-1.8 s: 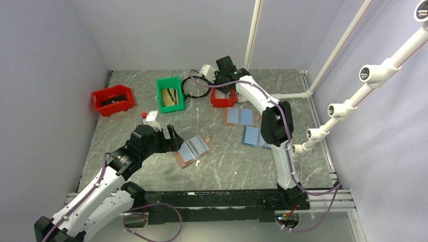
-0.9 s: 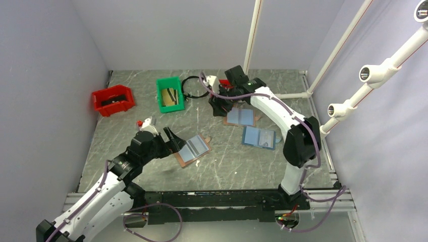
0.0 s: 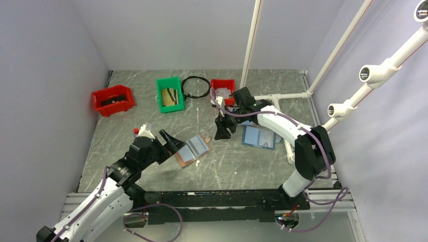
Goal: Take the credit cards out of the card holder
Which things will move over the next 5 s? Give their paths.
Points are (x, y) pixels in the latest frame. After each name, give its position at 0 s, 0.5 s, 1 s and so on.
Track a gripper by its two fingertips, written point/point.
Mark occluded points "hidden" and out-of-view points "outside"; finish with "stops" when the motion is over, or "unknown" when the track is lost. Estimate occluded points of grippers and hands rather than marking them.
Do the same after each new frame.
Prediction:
first silver card: hidden hidden hidden (198, 146) (194, 147) (189, 147) (186, 150) (184, 152) (183, 153) (183, 152) (184, 149)
robot's left gripper: (173, 152)/(184, 142) (179, 149)/(188, 140) (187, 149)/(192, 144) (188, 154)/(192, 150) (187, 153)/(191, 149) (185, 153)/(191, 147) (184, 153)/(191, 143) (183, 152)/(189, 143) (181, 152)/(188, 142) (182, 151)/(185, 147) (182, 150)/(182, 150)
robot's right gripper: (215, 138)/(218, 130) (211, 136)/(214, 130) (202, 147)/(205, 146) (200, 146)/(203, 144) (198, 148)/(199, 148) (194, 150)/(196, 149) (190, 150)/(192, 149) (187, 154)/(190, 154) (184, 157)/(187, 157) (187, 158)/(190, 157) (190, 152)/(193, 151)

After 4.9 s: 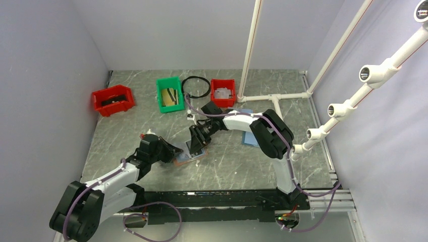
brown card holder with blue sleeves: (188, 152) (188, 145) (188, 141) (187, 142) (187, 143) (187, 143) (187, 143) (185, 143) (181, 149) (180, 157) (180, 158)
first silver card: (183, 150) (186, 142) (188, 138) (188, 139) (188, 140) (188, 140) (188, 141) (191, 142) (194, 138) (204, 118) (217, 95)
black card: (194, 148) (196, 144) (197, 141) (197, 142) (197, 143) (197, 143) (197, 143) (195, 144) (189, 149) (186, 155) (186, 156)
robot's left gripper: (182, 150)/(182, 150) (185, 143)/(185, 143) (187, 139)/(187, 139) (183, 141)/(183, 141) (182, 142)/(182, 142) (182, 142)/(182, 142) (182, 142)/(182, 142) (179, 138)/(179, 138) (178, 141)/(178, 141) (172, 152)/(172, 152) (171, 156)/(171, 156)
robot's right gripper: (190, 153)/(193, 152) (191, 146)/(193, 145) (191, 143)/(191, 143) (190, 144)/(191, 144) (191, 145)/(191, 145) (191, 146)/(191, 146) (192, 146)/(192, 146) (197, 145)/(197, 145) (197, 145)/(197, 144) (208, 123)/(208, 123) (218, 96)/(218, 96)

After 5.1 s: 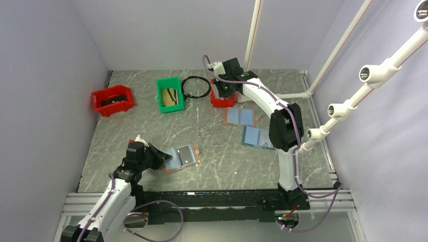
robot's left gripper: (171, 156)/(171, 156) (171, 156)/(171, 156) (171, 156)/(171, 156) (171, 156)/(171, 156) (171, 156)/(171, 156) (171, 156)/(171, 156) (171, 156)/(171, 156) (167, 160)/(167, 160) (156, 160)/(161, 155) (173, 155)/(176, 150) (176, 160)/(179, 156)
robot's right gripper: (220, 96)/(220, 96) (224, 95)/(224, 95) (223, 95)/(224, 95) (223, 95)/(224, 95) (223, 95)/(224, 95) (223, 95)/(224, 95) (223, 96)/(226, 93) (201, 127)/(203, 123) (189, 159)/(191, 157) (188, 163)/(190, 161) (188, 161)/(189, 160)

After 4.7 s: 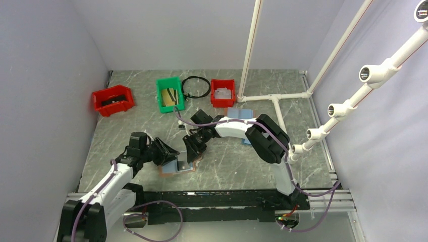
black card: (183, 161) (183, 161) (182, 160) (182, 160) (180, 160) (176, 160) (171, 155) (166, 148) (154, 130) (136, 110) (119, 99)
robot's left gripper: (176, 157)/(179, 153) (175, 164)/(178, 160) (176, 164)/(179, 161) (178, 163)/(178, 163) (177, 161)/(177, 161) (173, 161)/(173, 161) (167, 155)/(167, 155) (163, 149)/(163, 149) (155, 130)/(155, 130) (130, 107)/(130, 107) (114, 95)/(114, 95)
robot's right gripper: (188, 162)/(190, 161) (188, 161)/(189, 160) (187, 161)/(188, 161) (188, 161)/(189, 161) (189, 161)/(189, 160) (189, 160)/(189, 160) (191, 157)/(192, 156) (194, 152)/(196, 150) (196, 147)/(198, 143) stops

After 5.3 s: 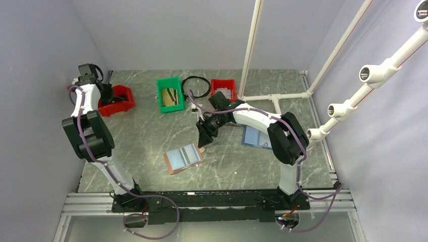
second silver card: hidden hidden hidden hidden (190, 154) (188, 154) (185, 155) (180, 155) (177, 156) stops
robot's left gripper: (113, 96)/(113, 96) (109, 98)/(109, 90) (117, 96)/(122, 86) (168, 138)/(171, 134) (182, 154)/(183, 151) (181, 159)/(183, 156) (182, 158)/(185, 153) (180, 158)/(185, 149) (179, 160)/(183, 150) (176, 158)/(181, 148) (176, 157)/(180, 147)
robot's right gripper: (199, 146)/(200, 142) (199, 147)/(201, 143) (198, 149)/(200, 145) (192, 157)/(195, 154) (193, 157)/(197, 155) (193, 157)/(196, 155) (188, 159)/(190, 158) (183, 161)/(185, 160) (180, 162)/(183, 161) (177, 160)/(180, 160) (175, 158)/(179, 157)

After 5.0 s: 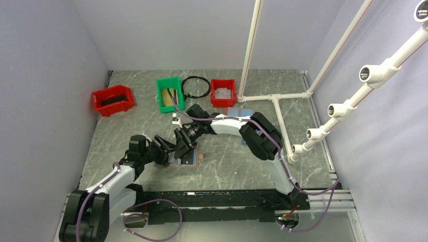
brown card holder with blue sleeves: (182, 157) (182, 157) (183, 148) (183, 140) (182, 136) (182, 133) (184, 130) (185, 132) (183, 134) (181, 137) (179, 147)
second silver card: (175, 156) (179, 154) (180, 145) (181, 137) (181, 134) (181, 131) (184, 128) (184, 130) (183, 131) (189, 129) (193, 118)
robot's left gripper: (176, 157)/(180, 147) (176, 157)/(177, 154) (178, 148)/(178, 148) (180, 139)/(180, 139) (179, 135)/(179, 135) (180, 133)/(180, 133) (183, 130)/(183, 129) (181, 133)/(181, 133) (178, 136)/(178, 136) (175, 135)/(175, 135) (176, 147)/(176, 147)
robot's right gripper: (175, 158)/(179, 157) (184, 153)/(188, 152) (185, 150)/(189, 150) (184, 141)/(186, 143) (184, 140)/(186, 142) (184, 138)/(187, 140) (185, 136)/(186, 136) (188, 139)/(188, 139) (188, 139)/(188, 139) (195, 138)/(195, 138) (206, 117)/(206, 117)

